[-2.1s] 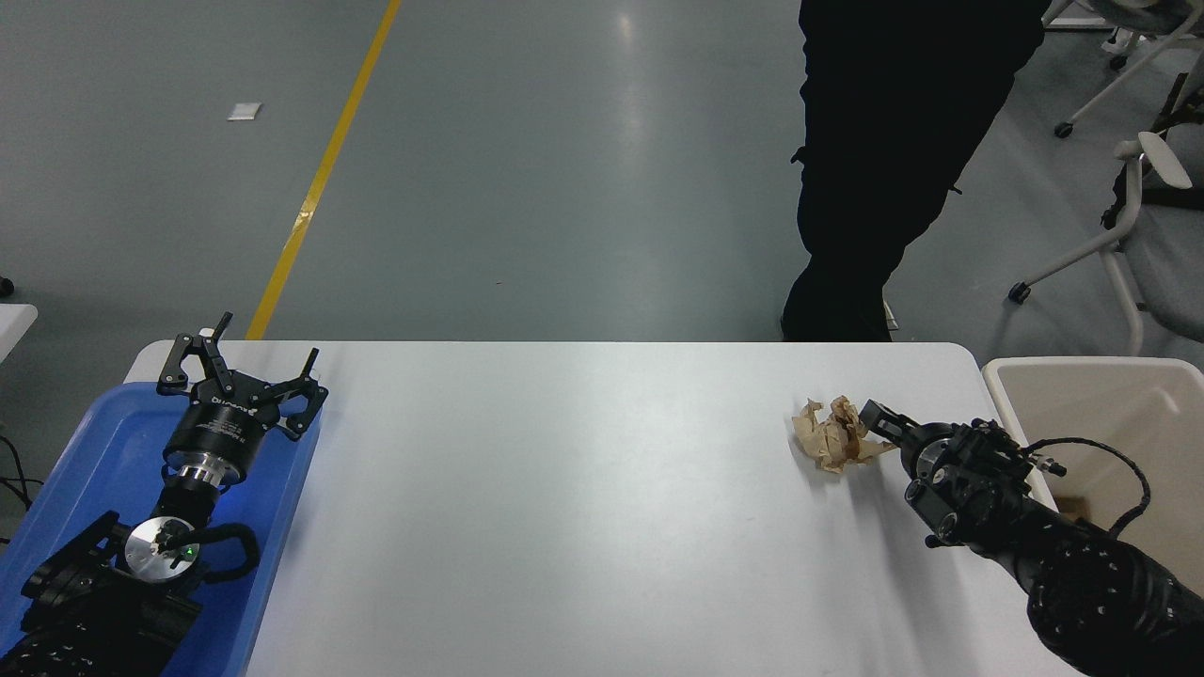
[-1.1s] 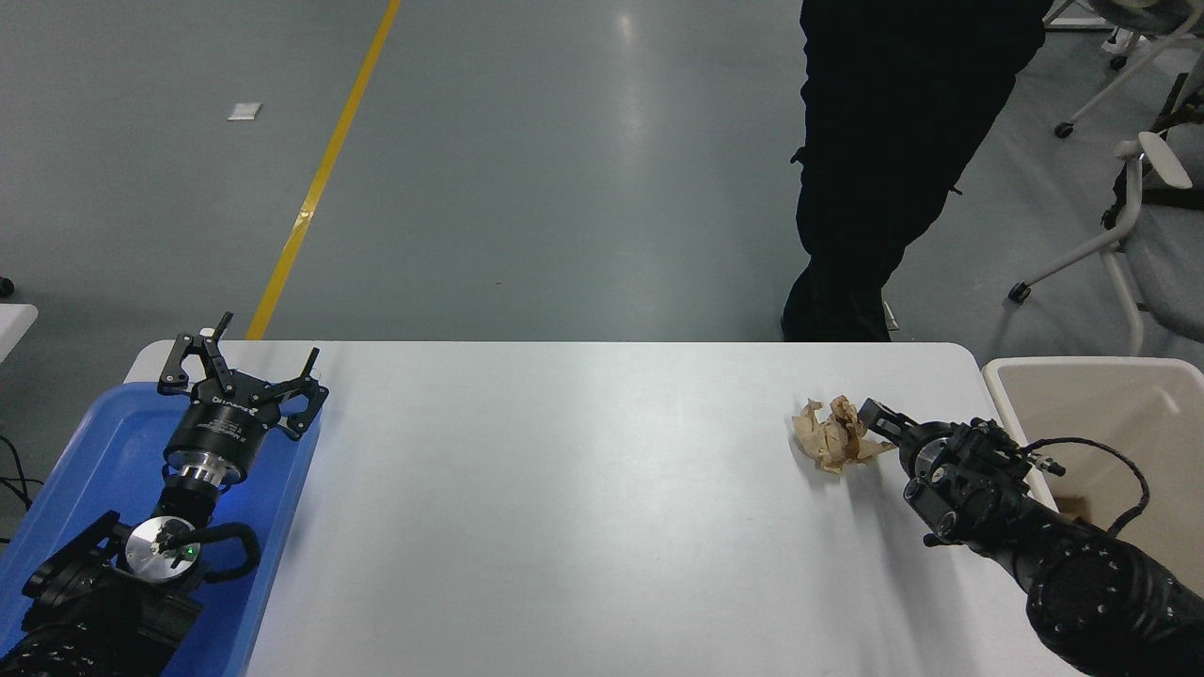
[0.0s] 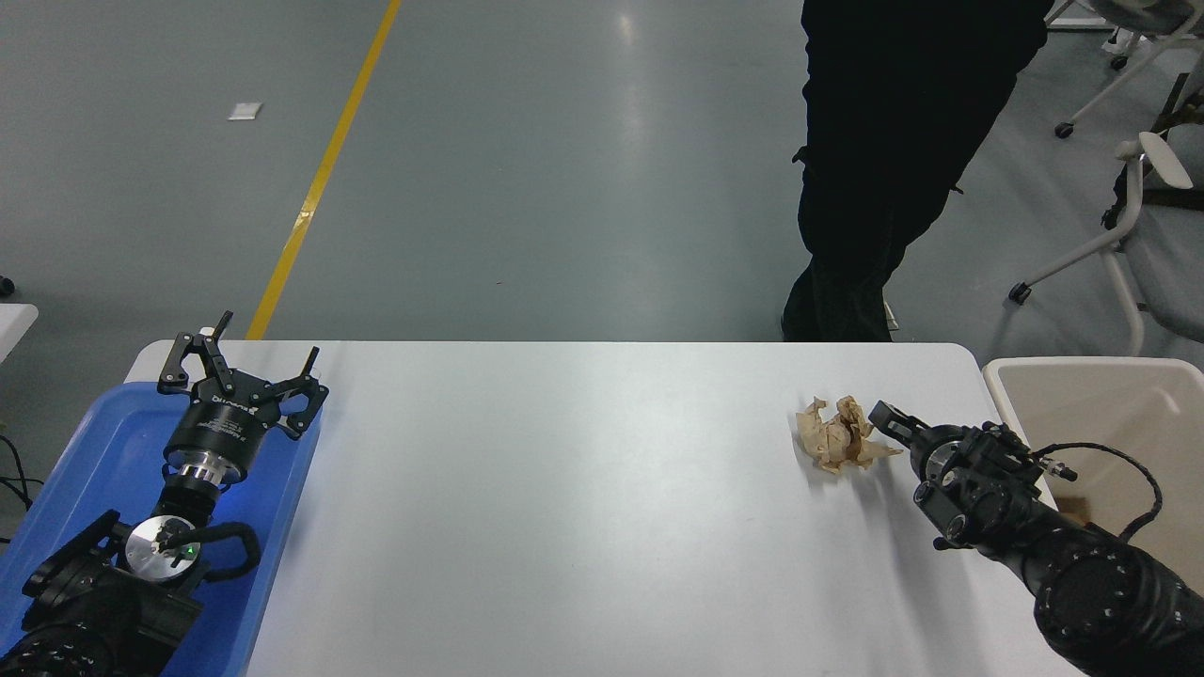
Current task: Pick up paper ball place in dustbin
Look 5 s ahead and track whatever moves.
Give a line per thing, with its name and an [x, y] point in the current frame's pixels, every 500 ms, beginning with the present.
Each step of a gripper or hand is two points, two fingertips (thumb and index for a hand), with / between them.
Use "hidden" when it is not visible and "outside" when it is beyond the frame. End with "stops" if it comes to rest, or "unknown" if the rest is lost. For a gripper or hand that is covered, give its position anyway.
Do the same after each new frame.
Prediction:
robot's right gripper: [894, 415]/[955, 451] [893, 394]/[951, 432] [880, 391]/[947, 422] [852, 372]/[932, 391] [835, 291]/[930, 297] [826, 277]/[926, 272] [803, 320]/[896, 326] [792, 381]/[869, 388] [808, 419]/[875, 428] [831, 427]/[880, 435] [849, 453]/[849, 453]

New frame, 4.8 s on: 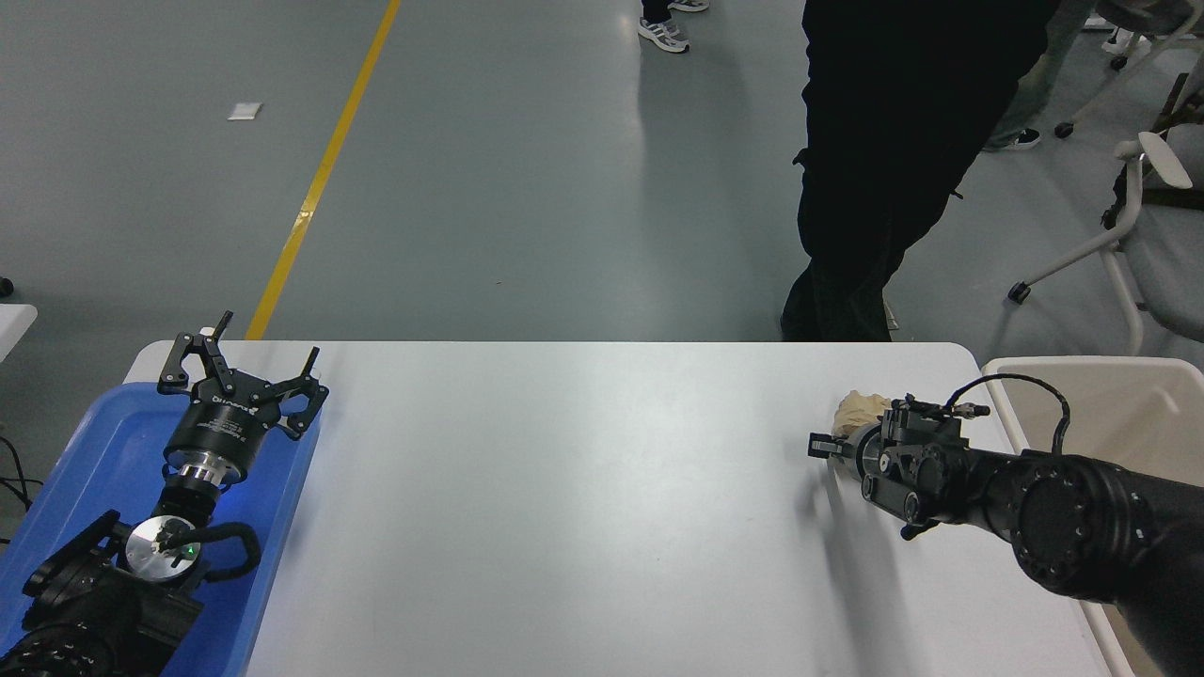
crumpled brown paper ball: [867, 431] [854, 436] [843, 438] [855, 417] [859, 380] [866, 341] [1032, 326] [1171, 404] hidden hidden hidden
robot's right gripper: [852, 445]/[852, 445] [834, 453]/[834, 453] [822, 445]/[822, 445] [845, 432]/[845, 432] [834, 388]/[834, 388] [834, 351]/[834, 351] [980, 324]/[980, 324] [1181, 372]/[1181, 372] outside outside outside

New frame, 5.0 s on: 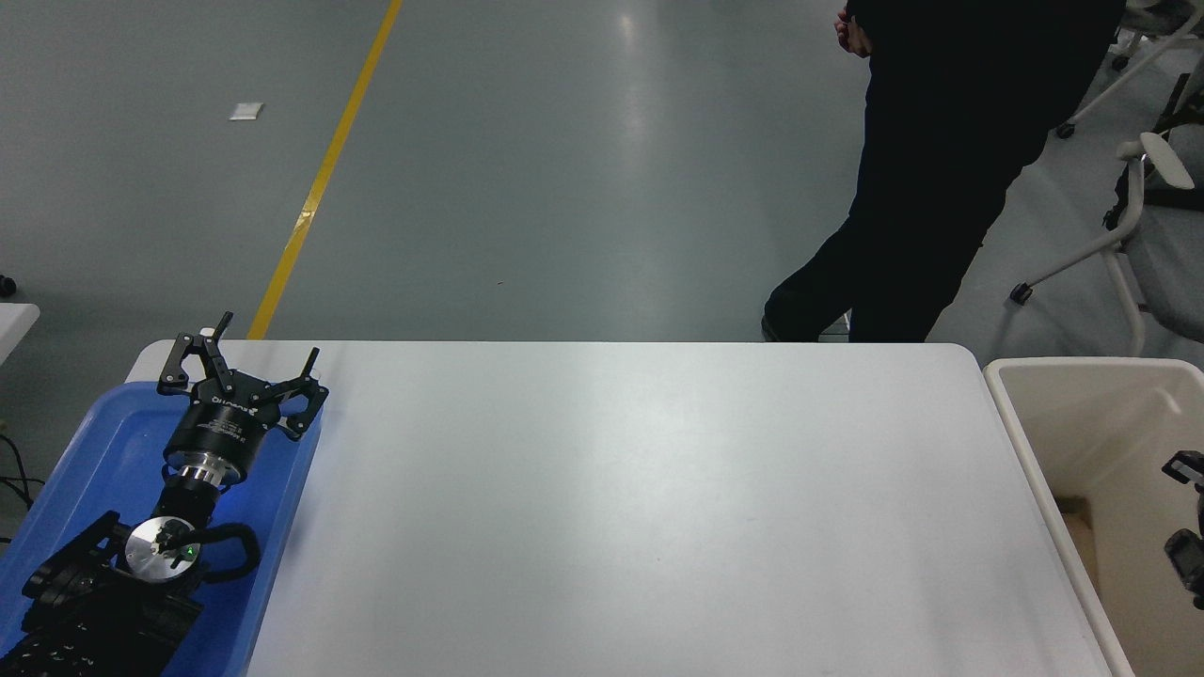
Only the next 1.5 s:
human hand: [841, 30]/[850, 51] [853, 45]/[864, 67] [814, 35]/[825, 56] [790, 17]/[800, 34]
robot's right gripper: outside [1183, 466]/outside [1144, 459]/outside [1004, 406]/[1087, 451]

